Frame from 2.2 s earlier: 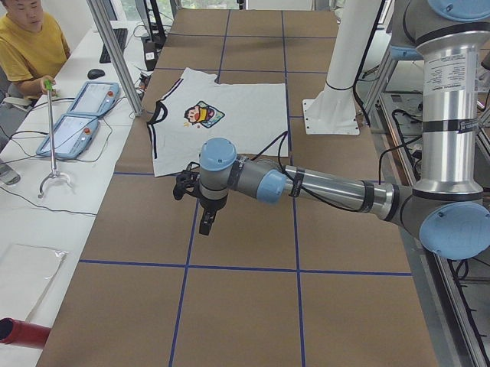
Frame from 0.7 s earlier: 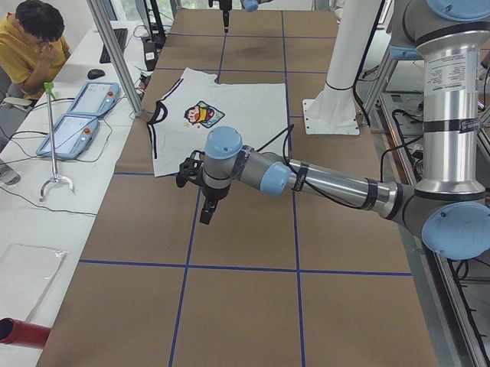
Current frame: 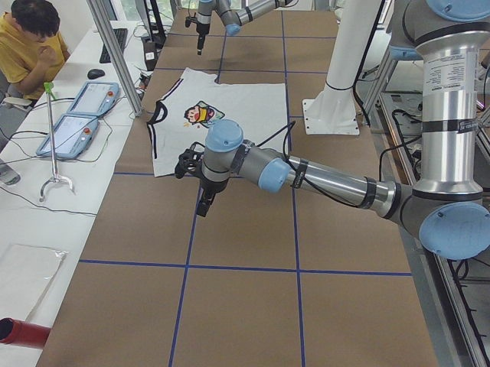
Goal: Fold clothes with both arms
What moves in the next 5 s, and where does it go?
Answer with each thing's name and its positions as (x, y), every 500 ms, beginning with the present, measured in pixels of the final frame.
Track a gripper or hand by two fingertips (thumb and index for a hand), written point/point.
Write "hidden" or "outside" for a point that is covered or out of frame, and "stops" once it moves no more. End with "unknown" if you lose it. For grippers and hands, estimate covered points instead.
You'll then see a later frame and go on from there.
hand on the left: (47, 50)/(51, 47) (49, 55)/(54, 54) (51, 60)/(56, 61) (44, 58)/(50, 61) (29, 51)/(35, 53) (21, 45)/(27, 47) (19, 41)/(25, 43) stops
hand on the right: (19, 91)/(11, 93) (34, 80)/(28, 84) (49, 69)/(45, 75) (48, 57)/(46, 64) (34, 44)/(31, 51) (27, 38)/(23, 45) (25, 38)/(21, 43) (25, 37)/(20, 42) stops
robot's left gripper: (203, 213)/(213, 191) (200, 209)/(211, 187) (199, 208)/(211, 186) (199, 206)/(211, 185) (199, 203)/(212, 182) (200, 202)/(212, 180) (200, 202)/(212, 180) (200, 201)/(212, 180) (200, 200)/(213, 178) stops
robot's right gripper: (200, 55)/(202, 49) (193, 65)/(195, 58) (184, 66)/(186, 60) (182, 70)/(185, 64) (183, 71)/(184, 67) (183, 70)/(185, 67) (185, 70)/(187, 66) (187, 71)/(188, 68) (187, 69)/(187, 69) (188, 70)/(188, 70) (186, 85)/(186, 85)

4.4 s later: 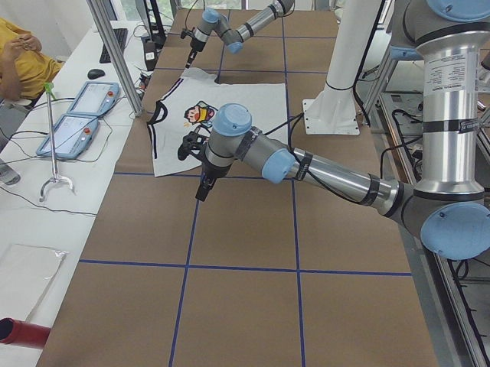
robot's left gripper: (201, 198)/(213, 177) (201, 197)/(213, 176) (202, 197)/(214, 175) (202, 196)/(214, 175) (204, 190)/(211, 167) (189, 176)/(194, 154) (180, 173)/(183, 153) (168, 175)/(169, 157) (159, 173)/(159, 159) (158, 177)/(158, 165) (160, 178)/(160, 169)
robot's right gripper: (187, 68)/(187, 68) (187, 82)/(187, 82) (180, 94)/(180, 94) (178, 95)/(178, 95) (177, 95)/(180, 90) (194, 85)/(198, 78) (211, 74)/(214, 69) (220, 64)/(222, 60) stops

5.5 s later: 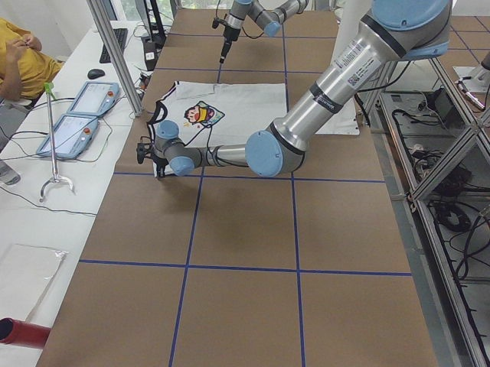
hand on the left: (20, 41)/(27, 43) (18, 40)/(24, 43) (16, 40)/(22, 42) (12, 40)/(18, 42) (9, 40)/(16, 42) (10, 41)/(17, 42) (10, 42)/(18, 42) (11, 42)/(19, 42) (13, 43)/(21, 43) (11, 41)/(18, 41) (12, 38)/(19, 40)
robot's left gripper: (159, 177)/(159, 171) (158, 168)/(158, 168) (163, 144)/(163, 144) (168, 135)/(168, 134) (164, 132)/(164, 132) (164, 133)/(164, 127) (182, 125)/(182, 115) (211, 121)/(211, 109) (218, 126)/(218, 113) (219, 130)/(219, 117) (220, 130)/(220, 117)
robot's right gripper: (221, 63)/(224, 59) (221, 64)/(224, 59) (221, 64)/(224, 59) (221, 66)/(223, 60) (221, 66)/(223, 60) (221, 65)/(224, 60) (226, 64)/(232, 60) (253, 73)/(260, 69) (275, 81)/(282, 75) (279, 85)/(287, 79) (280, 86)/(287, 80)

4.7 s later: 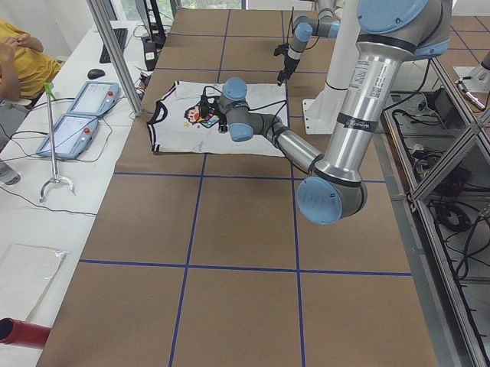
hand on the right: (23, 36)/(15, 40) (23, 35)/(16, 38) (23, 34)/(17, 36) (23, 35)/(17, 38) (23, 37)/(16, 40) (23, 37)/(16, 40) (23, 36)/(16, 39) (24, 36)/(17, 37) (25, 34)/(18, 34) (25, 31)/(20, 30) (26, 31)/(20, 29)
robot's left gripper: (220, 130)/(220, 117) (220, 130)/(220, 117) (220, 131)/(220, 118) (220, 132)/(220, 118) (220, 132)/(220, 118) (220, 132)/(220, 119) (228, 129)/(227, 117) (256, 135)/(253, 123) (278, 147)/(274, 137) (284, 154)/(279, 145) (286, 157)/(281, 149)

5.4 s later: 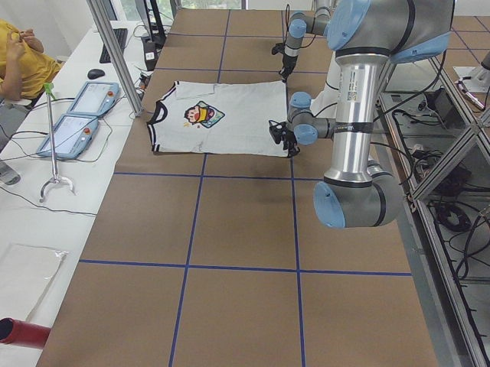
white printed T-shirt: (220, 119) (220, 119) (220, 119) (223, 118) (228, 116) (229, 115) (221, 116) (213, 116) (205, 116) stops
hand on the left: (10, 36)/(19, 35) (10, 33)/(19, 34) (9, 31)/(20, 33) (9, 31)/(19, 32) (8, 33)/(17, 33) (6, 35)/(14, 34) (4, 39)/(11, 40) (11, 41)/(18, 43) (22, 43)/(30, 47) (20, 44)/(27, 47) (18, 45)/(25, 48)
robot's left gripper: (289, 157)/(285, 150) (289, 158)/(286, 152) (288, 156)/(287, 154) (288, 150)/(288, 149) (298, 134)/(297, 134) (302, 123)/(301, 123) (263, 114)/(263, 114) (217, 123)/(217, 123) (192, 133)/(192, 133) (181, 139)/(181, 139) (176, 143)/(176, 142)
robot's right gripper: (284, 82)/(284, 82) (284, 82)/(284, 82) (284, 82)/(284, 82) (284, 81)/(284, 81) (290, 78)/(291, 78) (291, 72)/(291, 72) (263, 68)/(264, 67) (229, 63)/(229, 63) (206, 66)/(206, 66) (193, 73)/(193, 72) (188, 74)/(188, 74)

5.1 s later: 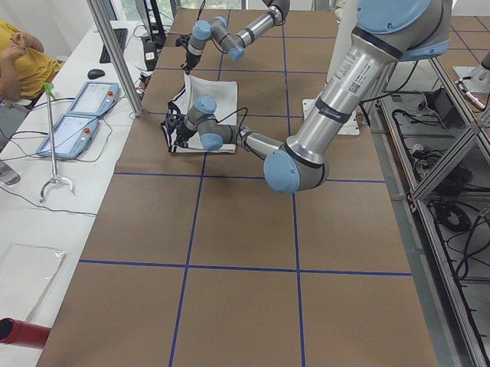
white printed T-shirt: (204, 116) (203, 117) (203, 117) (203, 117) (203, 117) (203, 117) (203, 117) (203, 117) (204, 117) (224, 111) (242, 106)
hand on the left: (18, 45)/(24, 48) (16, 46)/(23, 49) (15, 46)/(22, 49) (9, 43)/(16, 45) (14, 41)/(16, 35) (16, 42)/(19, 36) (18, 43)/(23, 38) (18, 43)/(26, 39) (11, 38)/(18, 34) (16, 41)/(23, 37) (20, 44)/(28, 40)
hand on the right: (18, 35)/(12, 38) (16, 32)/(9, 33) (14, 29)/(7, 28) (21, 34)/(15, 36) (18, 28)/(11, 26) (18, 27)/(10, 24) (18, 26)/(10, 23) (18, 27)/(10, 24) (18, 33)/(11, 32) (18, 30)/(10, 28) (18, 27)/(10, 24)
robot's left gripper: (176, 144)/(176, 143) (175, 147)/(175, 147) (173, 150)/(173, 145) (167, 151)/(167, 143) (167, 148)/(167, 141) (167, 146)/(167, 138) (167, 146)/(167, 139) (168, 147)/(168, 139) (168, 147)/(168, 139) (176, 135)/(176, 127) (192, 125)/(191, 116)
robot's right gripper: (188, 74)/(188, 74) (188, 75)/(188, 75) (186, 76)/(189, 74) (189, 75)/(194, 72) (215, 78)/(221, 76) (228, 83)/(235, 80) (230, 84)/(237, 81) (231, 85)/(237, 83) (235, 84)/(235, 84) (256, 78)/(257, 78) (293, 75)/(293, 75)

